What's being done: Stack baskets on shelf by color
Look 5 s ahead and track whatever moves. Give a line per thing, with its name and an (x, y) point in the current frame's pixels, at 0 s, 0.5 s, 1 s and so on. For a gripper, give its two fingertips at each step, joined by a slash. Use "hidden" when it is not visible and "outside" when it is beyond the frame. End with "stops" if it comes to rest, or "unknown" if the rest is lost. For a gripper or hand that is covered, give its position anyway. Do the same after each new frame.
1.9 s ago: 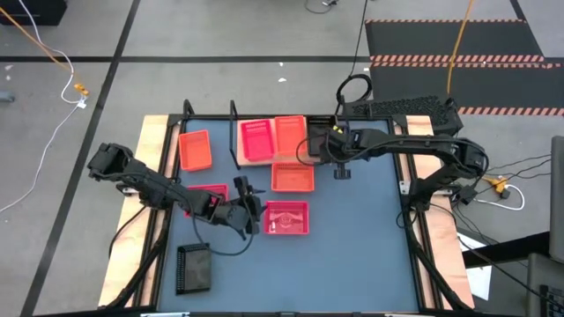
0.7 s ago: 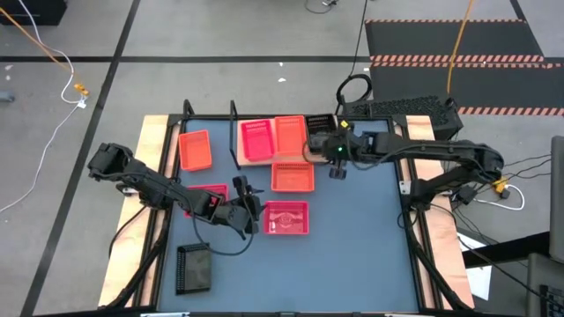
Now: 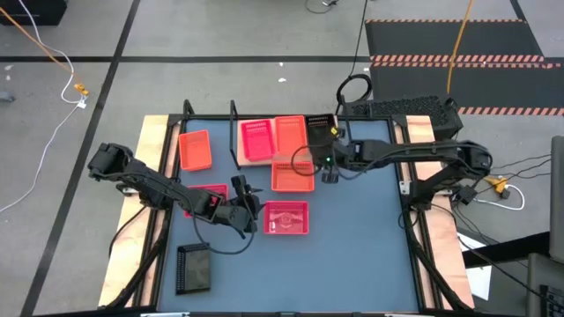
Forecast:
orange plastic basket: (293, 177) (293, 177) (293, 176) (298, 178) (293, 163) (294, 111) (291, 115) (290, 125) stops
robot's right gripper: (319, 154)/(320, 147) (315, 180)/(312, 177) (310, 183)/(308, 180) (311, 197)/(310, 196) (299, 182)/(299, 182) (290, 122)/(290, 122) (288, 135)/(288, 135) (290, 145)/(290, 145) (290, 153)/(290, 151) (288, 152)/(288, 144) (289, 148)/(289, 147)

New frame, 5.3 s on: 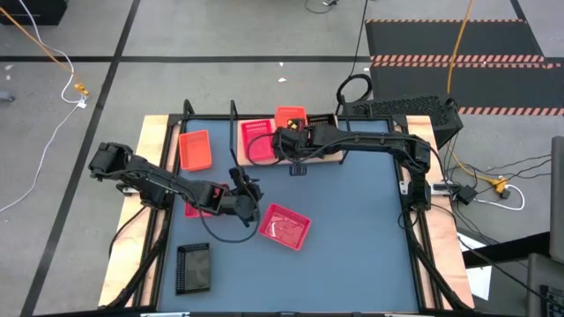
pink plastic basket: (285, 226) (285, 226) (285, 226) (285, 226) (285, 226) (285, 225) (281, 217) (269, 187) (262, 123) (256, 129) (258, 134)
robot's left gripper: (259, 180)/(262, 193) (259, 180)/(262, 193) (256, 180)/(260, 193) (254, 182)/(259, 194) (246, 181)/(251, 193) (257, 184)/(261, 197) (258, 183)/(262, 197) (232, 174)/(241, 185) (231, 177)/(239, 187) stops
robot's right gripper: (289, 145)/(289, 145) (293, 146)/(293, 144) (285, 148)/(285, 140) (278, 152)/(278, 148) (296, 171)/(296, 167) (312, 220)/(308, 213) (303, 232)/(300, 226) (286, 210)/(286, 210) (268, 135)/(268, 135) (263, 145)/(263, 145) (263, 150)/(263, 149)

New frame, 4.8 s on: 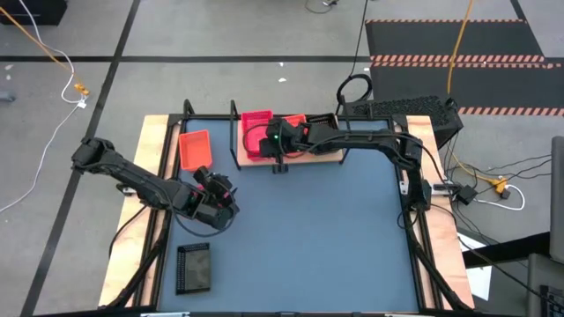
robot's left gripper: (228, 177)/(236, 188) (227, 177)/(236, 187) (223, 177)/(232, 187) (221, 183)/(229, 194) (222, 183)/(231, 192) (219, 191)/(227, 201) (209, 181)/(218, 191) (198, 197)/(206, 206) (197, 203)/(204, 213) stops
robot's right gripper: (263, 148)/(263, 148) (262, 152)/(261, 146) (255, 159)/(255, 147) (274, 180)/(273, 170) (278, 203)/(277, 192) (276, 208)/(275, 197) (239, 242)/(236, 232) (215, 285)/(211, 273) (212, 293)/(207, 284) (212, 276)/(207, 272) (214, 271)/(214, 271)

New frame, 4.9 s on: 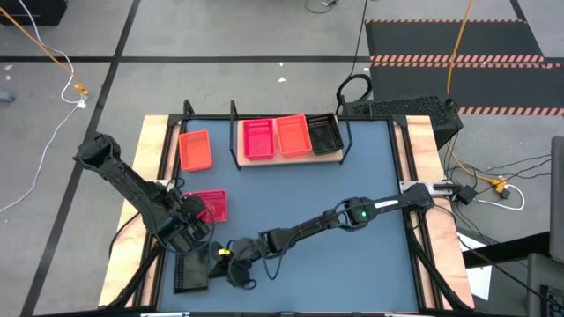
black plastic basket: (191, 268) (189, 265) (183, 264) (181, 263) (201, 259) (201, 258) (219, 258) (236, 256) (255, 245) (277, 243) (282, 245)
robot's left gripper: (197, 203)/(204, 213) (195, 206)/(202, 217) (192, 209)/(199, 220) (192, 209)/(199, 220) (194, 208)/(201, 219) (184, 246)/(187, 260) (188, 261)/(189, 276) (222, 257)/(223, 271) (240, 246)/(241, 259) (257, 242)/(258, 256) (250, 242)/(251, 256)
robot's right gripper: (212, 271)/(212, 271) (207, 274)/(207, 274) (203, 256)/(203, 256) (203, 269)/(203, 269) (209, 270)/(209, 262) (222, 271)/(222, 259) (246, 276)/(246, 264) (255, 266)/(256, 256) (258, 265)/(259, 255) (255, 258)/(256, 247) (270, 250)/(273, 239)

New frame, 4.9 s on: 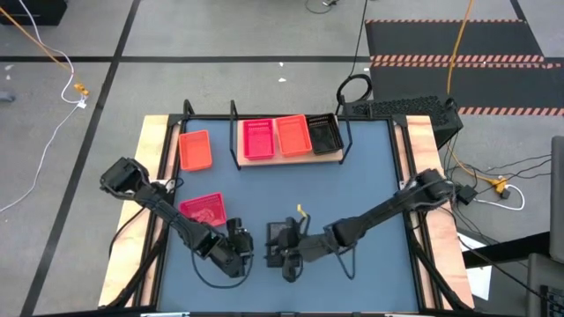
black plastic basket: (282, 245) (283, 244) (283, 244) (283, 245) (283, 246) (283, 247) (289, 243) (292, 245) (293, 254) stops
robot's left gripper: (252, 242)/(252, 255) (250, 244)/(250, 258) (255, 244)/(255, 258) (269, 236)/(268, 250) (268, 231)/(267, 244) (270, 229)/(270, 242) (268, 228)/(268, 241) (274, 230)/(274, 243) (273, 232)/(273, 245) (273, 235)/(274, 248) (273, 243)/(273, 256)
robot's right gripper: (263, 256)/(264, 245) (292, 252)/(296, 242) (302, 247)/(307, 240) (297, 236)/(301, 228) (285, 236)/(288, 227) (280, 229)/(281, 220) (287, 224)/(289, 215) (292, 250)/(292, 240) (302, 255)/(304, 244) (304, 286)/(303, 275) (274, 284)/(276, 266)

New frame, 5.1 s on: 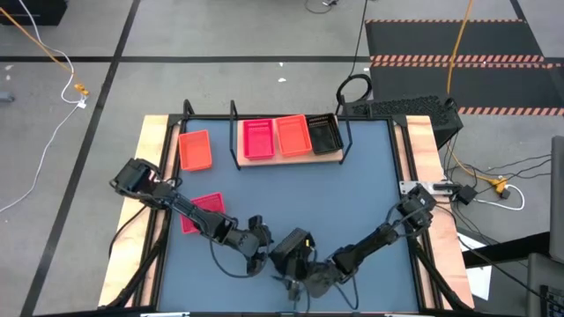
black plastic basket: (292, 251) (291, 237) (289, 205) (306, 151) (320, 122) (323, 128) (325, 133) stops
robot's left gripper: (273, 244)/(273, 257) (272, 246)/(271, 259) (272, 239)/(272, 253) (273, 238)/(272, 252) (274, 235)/(273, 249) (274, 235)/(274, 248) (274, 235)/(274, 248) (273, 234)/(273, 248) (257, 211)/(259, 224) (248, 188)/(251, 200) (244, 173)/(247, 186)
robot's right gripper: (272, 278)/(275, 259) (277, 260)/(278, 258) (288, 229)/(288, 229) (306, 147)/(306, 147) (320, 147)/(320, 147) (322, 149)/(322, 149) (322, 149)/(322, 147) (316, 144)/(318, 135) (302, 150)/(305, 141) (270, 173)/(271, 164) (265, 161)/(267, 152)

